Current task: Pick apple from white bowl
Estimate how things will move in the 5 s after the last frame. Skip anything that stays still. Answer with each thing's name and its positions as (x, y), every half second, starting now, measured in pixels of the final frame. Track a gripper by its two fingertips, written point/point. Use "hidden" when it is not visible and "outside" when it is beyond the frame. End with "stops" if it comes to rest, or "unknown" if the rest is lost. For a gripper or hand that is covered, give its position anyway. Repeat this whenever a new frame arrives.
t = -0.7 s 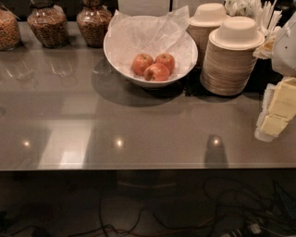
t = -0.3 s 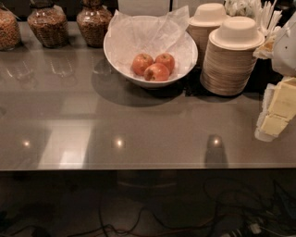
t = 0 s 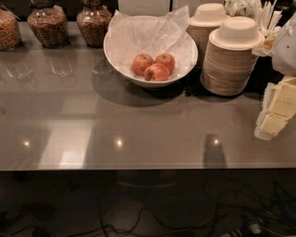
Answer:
robot gripper with yellow fingers: (263, 136)/(254, 52) (231, 115)/(219, 24) (196, 93)/(179, 0) (176, 74)/(159, 0) (170, 64)/(155, 0) (172, 57)/(159, 0) (174, 51)/(163, 0) (174, 59)/(163, 14) (174, 66)/(164, 27) (173, 72)/(163, 37) (171, 72)/(163, 37)

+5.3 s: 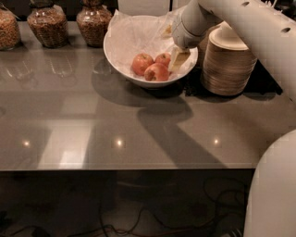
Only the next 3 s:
robot gripper with yellow fingers: (172, 71)/(163, 37) (173, 73)/(162, 42) (171, 75)/(157, 47) (168, 75)/(155, 45) (167, 74)/(155, 46) (167, 73)/(156, 48) (167, 71)/(158, 50)

